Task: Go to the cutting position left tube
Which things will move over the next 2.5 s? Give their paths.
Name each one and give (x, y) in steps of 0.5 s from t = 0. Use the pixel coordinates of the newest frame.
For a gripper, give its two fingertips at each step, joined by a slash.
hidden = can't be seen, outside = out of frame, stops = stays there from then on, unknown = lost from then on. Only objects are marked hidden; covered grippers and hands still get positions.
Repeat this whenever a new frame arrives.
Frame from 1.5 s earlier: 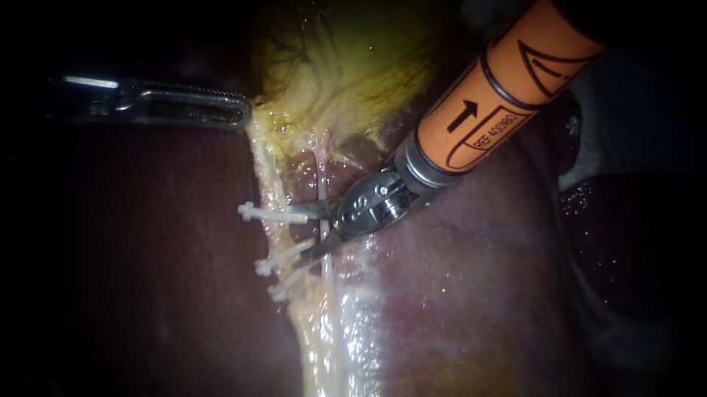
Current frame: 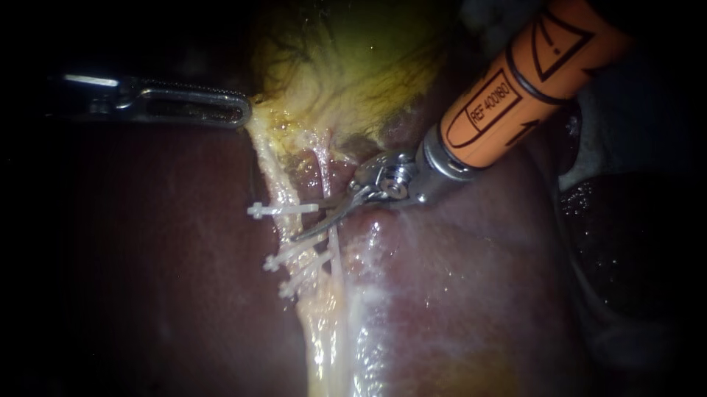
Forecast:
pale duct with white clips: (292, 240) (293, 240) (287, 241) (283, 241) (280, 239) (276, 238)
right gripper: (289, 207)/(291, 240) (278, 218)/(275, 251) (250, 232)/(262, 265) (233, 231)/(253, 268) (220, 227)/(244, 268) (208, 223)/(235, 268)

